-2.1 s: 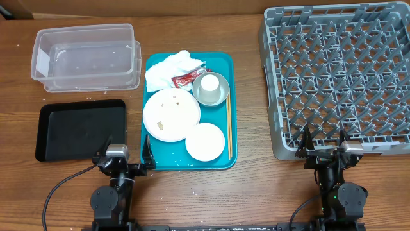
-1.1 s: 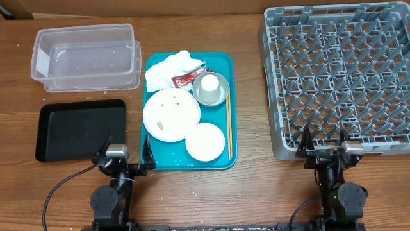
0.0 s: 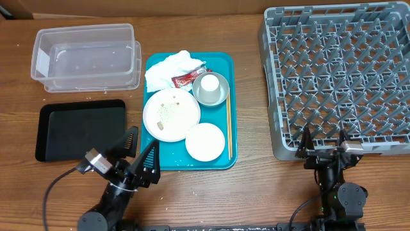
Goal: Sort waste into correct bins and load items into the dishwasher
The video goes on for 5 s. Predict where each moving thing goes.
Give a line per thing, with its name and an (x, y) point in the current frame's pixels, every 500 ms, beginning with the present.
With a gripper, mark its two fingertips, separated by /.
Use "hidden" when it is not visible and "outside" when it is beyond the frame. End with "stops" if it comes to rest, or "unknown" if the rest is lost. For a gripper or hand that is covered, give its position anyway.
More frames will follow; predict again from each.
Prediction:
crumpled white napkin: (179, 67) (179, 67) (179, 67) (179, 67) (179, 67) (179, 63) (178, 59) (146, 27) (110, 39) (104, 63) (104, 63)
red wrapper: (191, 76) (191, 76) (191, 76) (191, 76) (191, 76) (192, 72) (193, 68) stops
robot's left gripper: (136, 127)/(154, 138) (129, 82)/(161, 88) (147, 29)/(182, 30) (164, 51)/(195, 53) (169, 60)/(185, 61) (175, 67)/(180, 67) (174, 54)/(174, 54) (137, 21)/(137, 21) (72, 42)/(93, 31) (121, 40)/(146, 31) (168, 56)/(193, 59)

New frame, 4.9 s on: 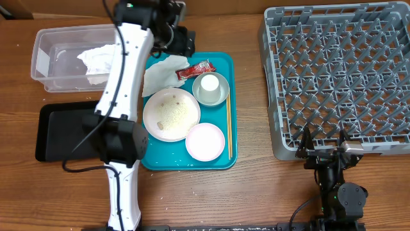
crumpled white napkin: (165, 75) (165, 75) (165, 75) (165, 75) (165, 75) (165, 75) (165, 75) (165, 75) (165, 75) (165, 75) (146, 58)
red wrapper: (195, 70) (195, 70) (194, 69) (194, 68) (158, 56) (98, 37) (68, 66) (65, 75) (66, 76) stops
robot's left gripper: (167, 48)/(193, 51) (172, 76)/(193, 77) (174, 70)/(192, 70) (182, 74)/(182, 74) (175, 44)/(175, 44) (90, 44)/(90, 44) (77, 53)/(91, 41) (152, 49)/(169, 44) (171, 68)/(187, 67) (176, 76)/(176, 76) (162, 29)/(162, 29)

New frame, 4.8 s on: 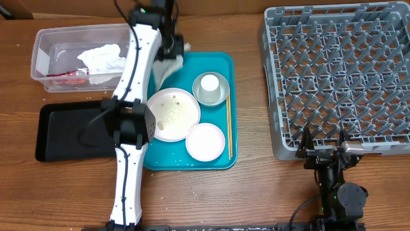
crumpled white napkin: (167, 65) (115, 49) (87, 62) (94, 60) stops
robot's left gripper: (174, 55)/(174, 55) (104, 28)/(104, 28) (79, 51)/(88, 43) (78, 48)/(100, 29) (85, 36)/(122, 20) (22, 94)/(59, 66) outside/(33, 73) stops
robot's right gripper: (306, 128)/(341, 130) (306, 128)/(341, 130) (306, 128)/(341, 130) (306, 128)/(341, 130) (306, 128)/(341, 130) (306, 128)/(341, 130) (293, 131)/(325, 121) (369, 133)/(409, 119) outside (201, 49)/(227, 43) (199, 78)/(227, 73)

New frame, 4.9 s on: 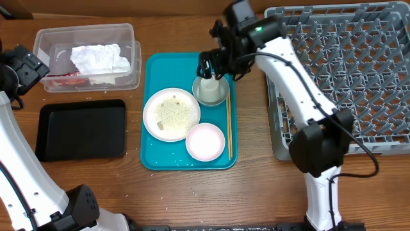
white cup: (209, 87) (209, 87) (209, 87) (209, 87) hidden hidden (318, 45) stops
robot's right gripper: (199, 76)/(226, 72) (195, 86)/(220, 78) (201, 92)/(225, 86) (207, 90)/(222, 86) (254, 15)/(273, 16) (339, 7)/(358, 16) (324, 19)/(352, 32) (263, 33)/(288, 47) (192, 83)/(215, 80) (184, 93)/(204, 90) (190, 97)/(196, 96)

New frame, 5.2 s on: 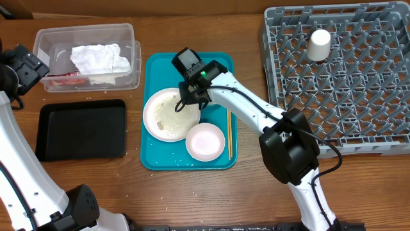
grey bowl: (211, 87) (212, 91) (229, 65) (273, 51) (329, 58) (330, 67) (332, 81) (335, 89) stops
robot's right gripper: (190, 97)/(198, 96) (196, 99)/(199, 98) (197, 63)/(197, 63) (323, 28)/(323, 28) (333, 42)/(333, 42) (331, 53)/(331, 53) (356, 61)/(354, 72) (377, 55)/(383, 65) (343, 82)/(343, 82) (350, 85)/(350, 85) (348, 79)/(349, 79)

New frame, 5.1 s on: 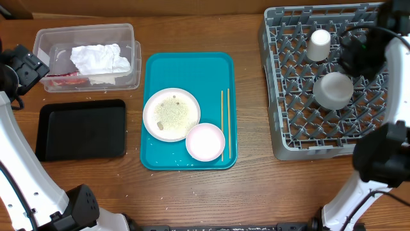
wooden chopstick: (222, 126) (222, 126) (222, 126) (222, 126) (222, 126) (222, 126) (233, 118) (285, 77) (289, 88) hidden hidden
robot's right gripper: (334, 68)/(336, 69) (242, 77)/(256, 79) (222, 97)/(234, 97) (216, 107)/(226, 106) (215, 104)/(225, 103) (218, 110)/(224, 109) (223, 96)/(223, 96) (290, 42)/(290, 42) (283, 69)/(287, 69) (272, 71)/(282, 73) (225, 90)/(235, 90)

